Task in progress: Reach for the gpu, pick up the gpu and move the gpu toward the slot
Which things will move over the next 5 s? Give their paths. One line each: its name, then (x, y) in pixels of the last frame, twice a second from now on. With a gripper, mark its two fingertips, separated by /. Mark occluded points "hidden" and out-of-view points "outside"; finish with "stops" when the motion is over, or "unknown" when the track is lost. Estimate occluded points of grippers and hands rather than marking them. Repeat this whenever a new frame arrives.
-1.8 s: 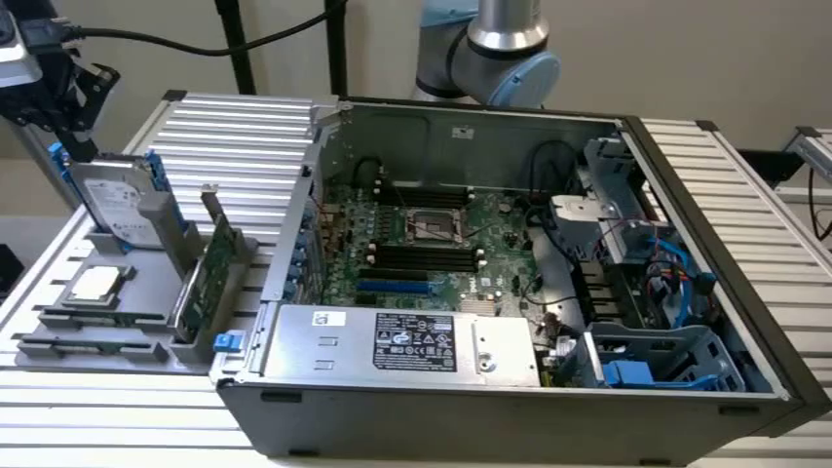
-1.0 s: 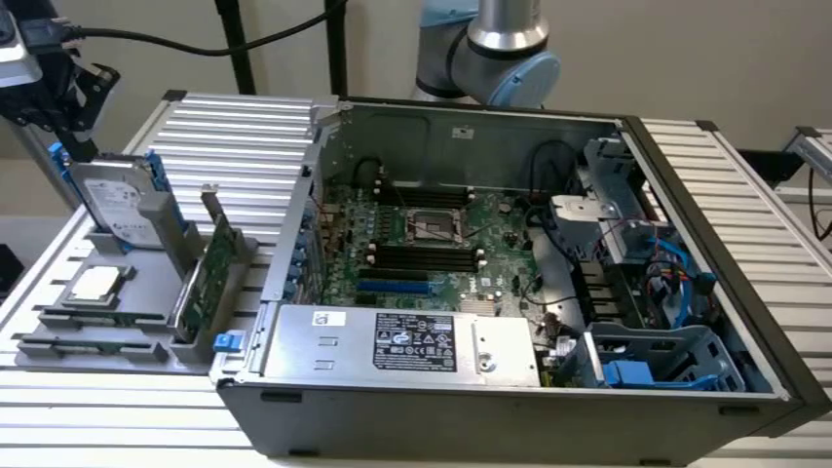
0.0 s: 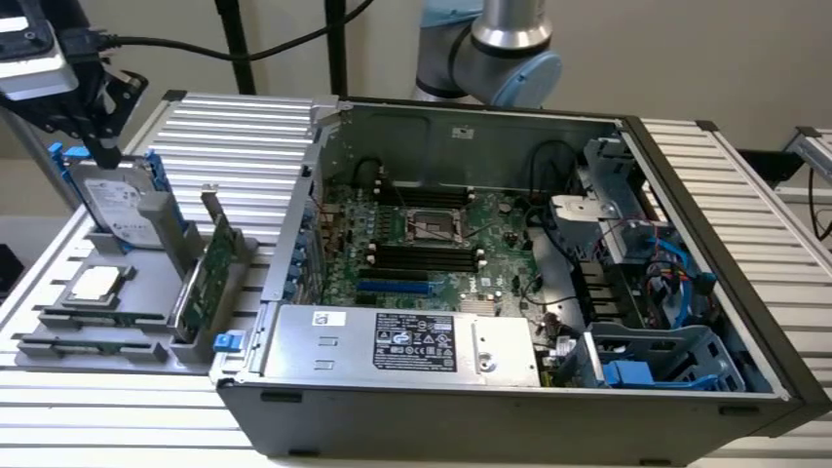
gripper: (104, 168)/(117, 165) (120, 176)/(132, 173) (134, 184)/(147, 182) (148, 192)/(160, 190) (153, 196)/(165, 193) (158, 200)/(170, 197) (163, 203)/(175, 201) (165, 206)/(179, 203) (162, 207)/(182, 205) (159, 208)/(185, 207) (155, 208)/(188, 209)

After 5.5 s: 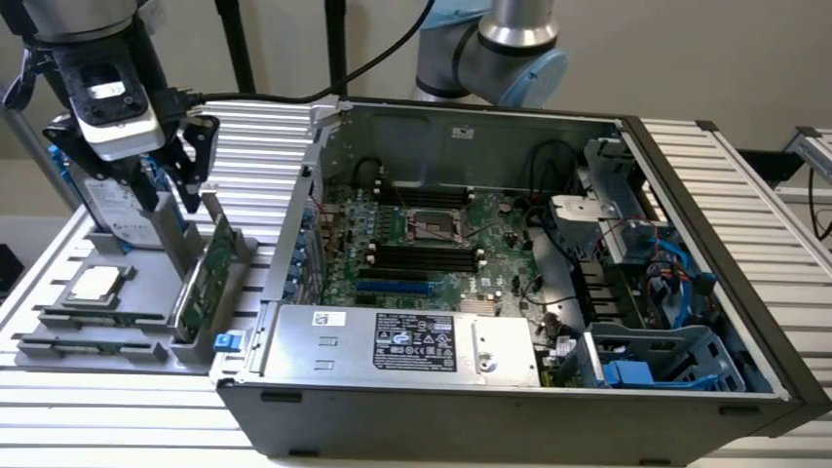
gripper: (152, 209)/(191, 211) (153, 217)/(192, 217) (154, 224)/(192, 224) (154, 231)/(192, 231) (157, 237)/(194, 237) (160, 243)/(197, 243) (163, 249)/(199, 249) (165, 256)/(202, 256) (169, 262)/(204, 262) (172, 267)/(207, 267) (174, 273)/(209, 272)

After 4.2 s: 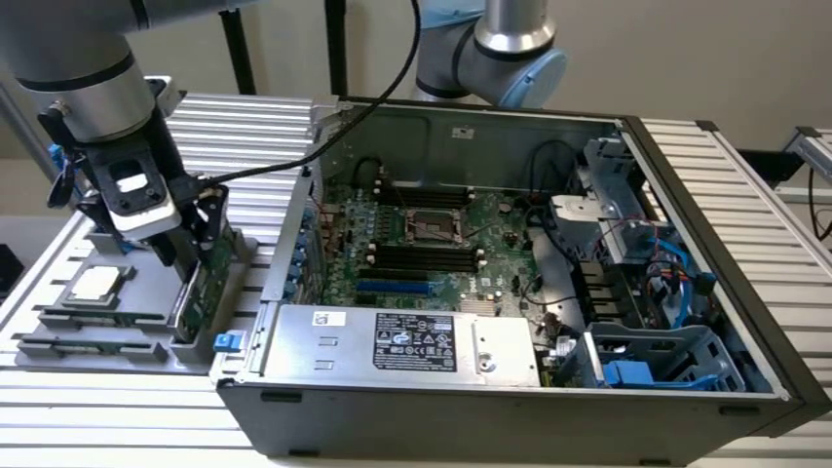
gripper: (170, 264)/(205, 264) (173, 270)/(208, 269) (175, 274)/(210, 272) (177, 276)/(211, 274) (179, 278)/(212, 276) (184, 279)/(211, 277) stops

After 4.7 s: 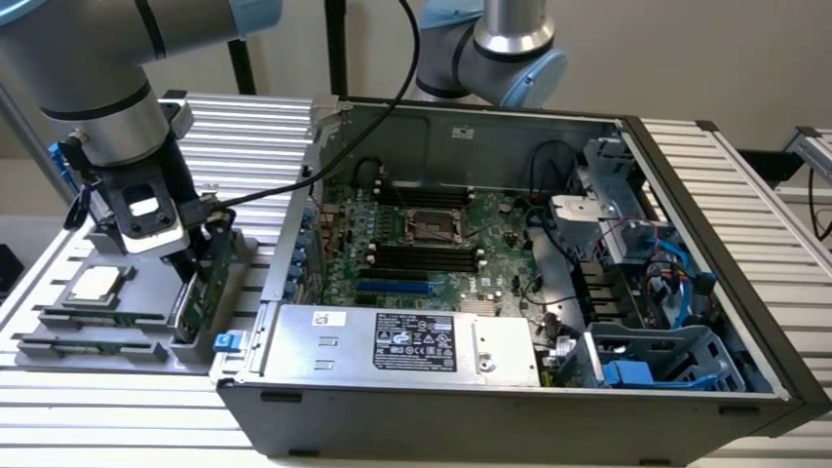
green graphics card: (207, 278) (207, 278) (206, 278) (206, 277) (205, 277) (204, 274) (202, 272) (200, 269) (197, 259) (194, 249) (191, 238)
gripper: (189, 281)/(207, 278) (189, 281)/(207, 278) (188, 281)/(206, 278) (188, 280)/(206, 277) (187, 279)/(205, 277) (185, 276)/(204, 274) (183, 273)/(202, 271) (181, 270)/(200, 268) (179, 257)/(199, 255) (177, 244)/(197, 242) (175, 230)/(196, 230)

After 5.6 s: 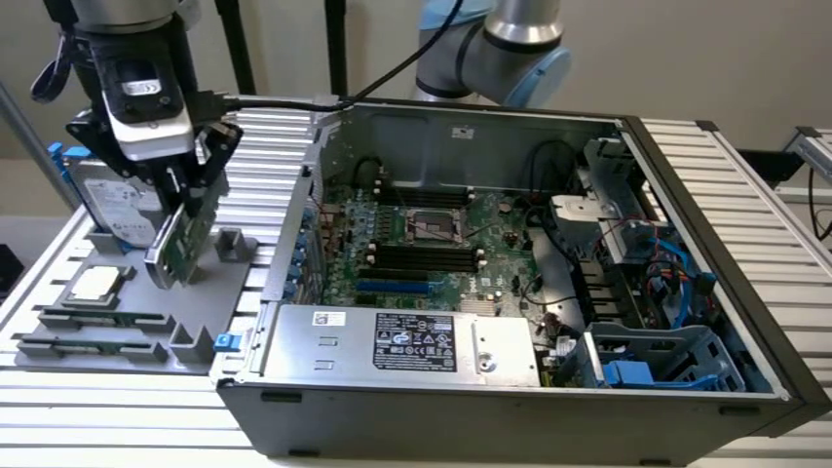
green graphics card: (187, 226) (198, 211) (210, 196) (221, 181) (245, 176) (269, 171) (293, 167) (318, 162) (346, 163) (374, 165) (401, 167)
gripper: (173, 214)/(194, 214) (185, 196)/(206, 197) (196, 177)/(218, 179) (208, 159)/(230, 161) (234, 152)/(256, 155) (261, 146)/(283, 149) (287, 139)/(309, 143) (313, 133)/(335, 136) (341, 133)/(363, 137) (368, 136)/(391, 140) (393, 140)/(416, 144)

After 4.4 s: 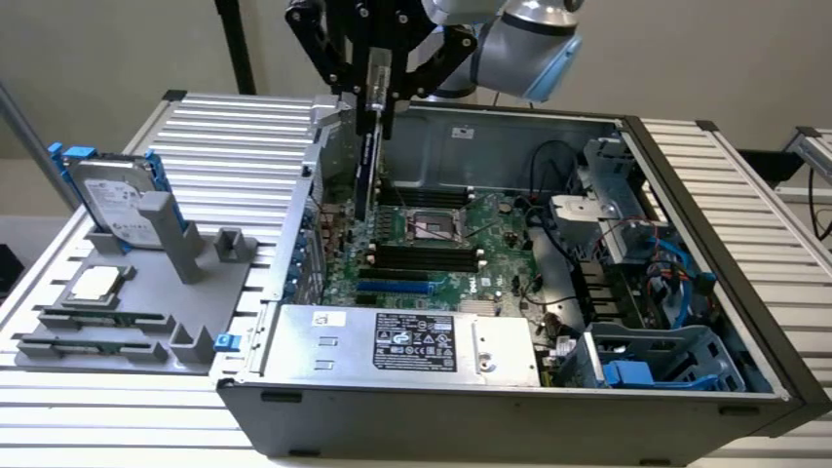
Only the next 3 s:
green graphics card: (369, 165) (396, 167) (422, 169) (435, 172) (443, 176) (452, 180) (460, 183)
gripper: (363, 135)/(386, 139) (388, 139)/(411, 143) (413, 143)/(436, 147) (425, 148)/(447, 152) (434, 152)/(455, 156) (443, 157)/(464, 161) (451, 161)/(472, 165)

